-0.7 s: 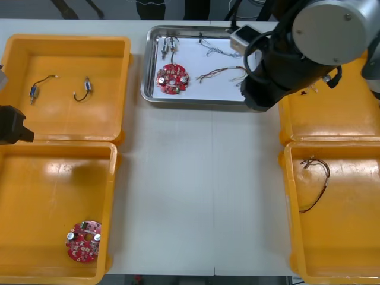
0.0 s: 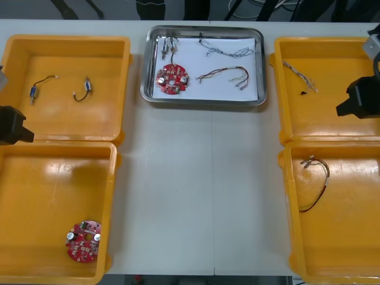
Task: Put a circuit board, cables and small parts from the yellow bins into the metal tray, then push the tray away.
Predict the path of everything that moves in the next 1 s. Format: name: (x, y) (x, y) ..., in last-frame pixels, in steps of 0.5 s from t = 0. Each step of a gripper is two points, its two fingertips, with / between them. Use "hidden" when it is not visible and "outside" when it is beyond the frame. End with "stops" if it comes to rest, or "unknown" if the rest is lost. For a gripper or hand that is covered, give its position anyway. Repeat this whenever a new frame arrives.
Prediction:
robot's right gripper: (337, 113)/(359, 112) (376, 142)/outside outside

